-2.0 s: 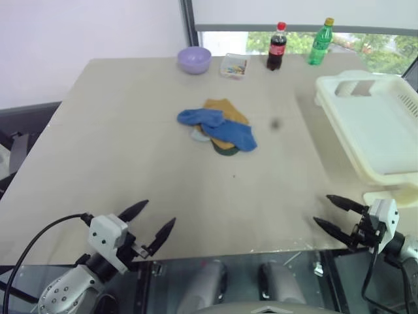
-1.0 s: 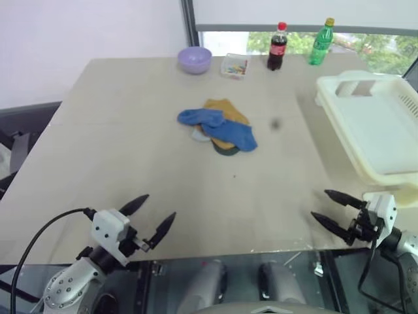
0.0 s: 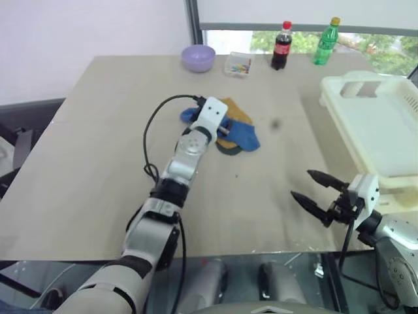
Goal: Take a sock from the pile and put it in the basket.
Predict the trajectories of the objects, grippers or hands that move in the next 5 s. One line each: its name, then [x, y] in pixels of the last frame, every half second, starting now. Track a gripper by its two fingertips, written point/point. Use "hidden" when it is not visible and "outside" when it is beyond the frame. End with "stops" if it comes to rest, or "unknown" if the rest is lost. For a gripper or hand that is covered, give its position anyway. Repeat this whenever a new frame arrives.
blue sock: [204, 116] [204, 117] [204, 118] [215, 153] [264, 173] [274, 185] [274, 185] [271, 183] [269, 185] [269, 192] [269, 198]
left gripper: [201, 113]/[219, 120] [205, 115]/[217, 120] [209, 117]/[215, 120] [232, 156]/[236, 160] [275, 174]/[281, 181] [267, 161]/[279, 172] [262, 147]/[274, 153] [261, 168]/[272, 175] [251, 168]/[262, 177] [245, 166]/[255, 176] [246, 164]/[253, 174]
right gripper: [290, 191]/[307, 171] [292, 193]/[308, 172] [292, 194]/[309, 173] [293, 197]/[311, 175] [294, 194]/[311, 174] [291, 200]/[307, 182] [286, 210]/[299, 196] [286, 205]/[294, 196] [287, 205]/[293, 200] [288, 217]/[292, 211] [287, 229]/[290, 220]

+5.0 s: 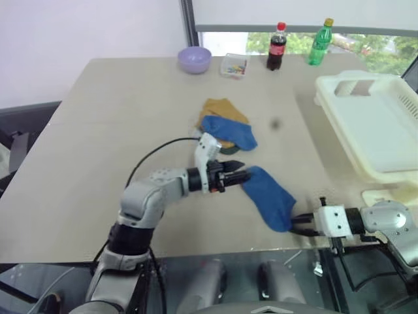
blue sock: [269, 198] [267, 197] [267, 193] [267, 190] [265, 190] [257, 192] [251, 193] [250, 190] [253, 197] stops
left gripper: [246, 164]/[253, 174] [258, 161]/[268, 172] [254, 168]/[264, 181] [256, 170]/[263, 182] [251, 171]/[259, 184] [245, 173]/[254, 186] [240, 179]/[249, 192] [236, 189]/[245, 201] [235, 188]/[245, 200] [235, 188]/[245, 200] [231, 188]/[242, 199]
right gripper: [287, 229]/[290, 220] [283, 229]/[287, 221] [278, 231]/[285, 211] [274, 217]/[284, 201] [280, 206]/[284, 202] [278, 200]/[280, 196] [276, 195]/[276, 190] [276, 188]/[276, 180] [285, 202]/[283, 175] [286, 209]/[287, 178] [282, 191]/[290, 166]

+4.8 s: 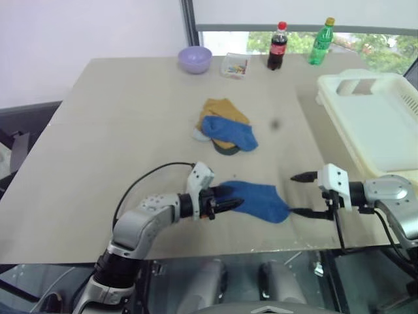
blue sock: [230, 133] [228, 132] [224, 132] [220, 132] [222, 132] [223, 133] [223, 132] [224, 132] [244, 154] [250, 163] [248, 162]
left gripper: [234, 189]/[244, 201] [228, 186]/[240, 197] [213, 171]/[225, 183] [197, 156]/[210, 169] [190, 151]/[203, 164] [191, 150]/[204, 163] [193, 150]/[205, 163] [192, 154]/[205, 166] [211, 150]/[223, 159] [221, 158]/[229, 163] [216, 165]/[222, 167]
right gripper: [288, 210]/[290, 179] [272, 162]/[290, 147] [258, 156]/[269, 145] [243, 149]/[248, 144] [242, 156]/[244, 153] [245, 158]/[247, 156] [236, 148]/[240, 145] [244, 147]/[247, 144] [269, 164]/[271, 161] [275, 170]/[277, 167] [274, 169]/[276, 166]

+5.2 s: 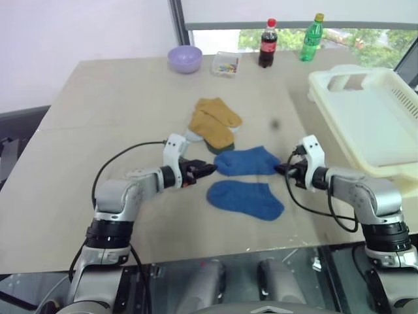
blue sock: [248, 162] [246, 162] [250, 163] [250, 177] [249, 195] [250, 198] stops
left gripper: [212, 165]/[217, 167] [218, 160]/[221, 162] [219, 166]/[222, 168] [216, 171]/[219, 173] [214, 185]/[217, 188] [218, 185]/[220, 187] [219, 187]/[222, 189] [221, 188]/[223, 191] [221, 190]/[224, 192] [215, 182]/[225, 186] [213, 184]/[221, 187]
right gripper: [274, 169]/[276, 166] [271, 169]/[273, 166] [278, 163]/[280, 160] [279, 183]/[281, 180] [280, 206]/[282, 203] [279, 209]/[284, 201] [274, 202]/[287, 181] [253, 213]/[261, 190] [250, 208]/[255, 186] [251, 209]/[257, 186] [246, 209]/[251, 185]

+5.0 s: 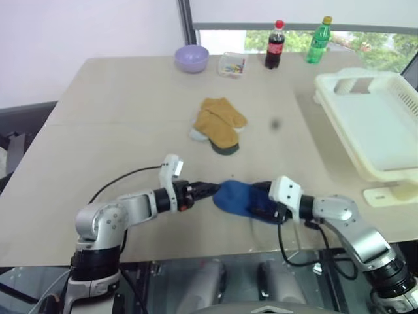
blue sock: [251, 201] [251, 201] [254, 200] [252, 200] [252, 200] [256, 199] [257, 196] [263, 198] [266, 198] [273, 199] [280, 199]
blue sock: [251, 200] [252, 200] [254, 199] [252, 199] [252, 199] [256, 198] [257, 196] [263, 197] [266, 197] [273, 198] [280, 198]
left gripper: [213, 184]/[221, 187] [219, 184]/[226, 187] [237, 187]/[242, 190] [242, 165]/[248, 166] [213, 168]/[217, 170] [240, 196]/[244, 199] [247, 181]/[251, 183] [253, 182]/[257, 184] [257, 183]/[261, 185] [262, 182]/[265, 184] [267, 179]/[270, 181]
right gripper: [246, 209]/[251, 185] [246, 211]/[253, 187] [250, 212]/[255, 188] [249, 211]/[255, 186] [250, 209]/[255, 186] [250, 207]/[255, 185] [250, 205]/[256, 183] [253, 206]/[259, 183] [256, 206]/[262, 183] [271, 205]/[278, 182] [286, 203]/[294, 180]

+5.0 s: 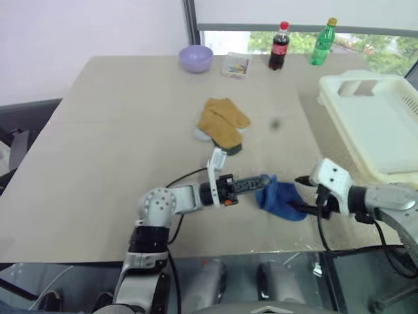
blue sock: [280, 199] [284, 201] [285, 201] [286, 201] [287, 197] [289, 168] [336, 125] [378, 113] [378, 130] [378, 130] [375, 129]
blue sock: [280, 198] [284, 200] [285, 201] [286, 200] [287, 197] [289, 167] [336, 124] [378, 113] [378, 130] [378, 129] [375, 128]
left gripper: [267, 179]/[270, 181] [282, 187]/[285, 189] [286, 188]/[289, 190] [285, 187]/[289, 190] [264, 176]/[274, 189] [260, 162]/[270, 183] [271, 137]/[283, 158] [283, 130]/[296, 152] [287, 134]/[300, 157] [274, 139]/[287, 159] [259, 143]/[272, 161]
right gripper: [286, 203]/[294, 180] [288, 202]/[300, 179] [284, 202]/[297, 183] [284, 203]/[291, 197] [287, 200]/[290, 196] [289, 170]/[292, 167] [338, 127]/[341, 124] [380, 116]/[383, 112] [379, 124]/[382, 119] [361, 126]/[374, 119] [318, 116]/[346, 110]

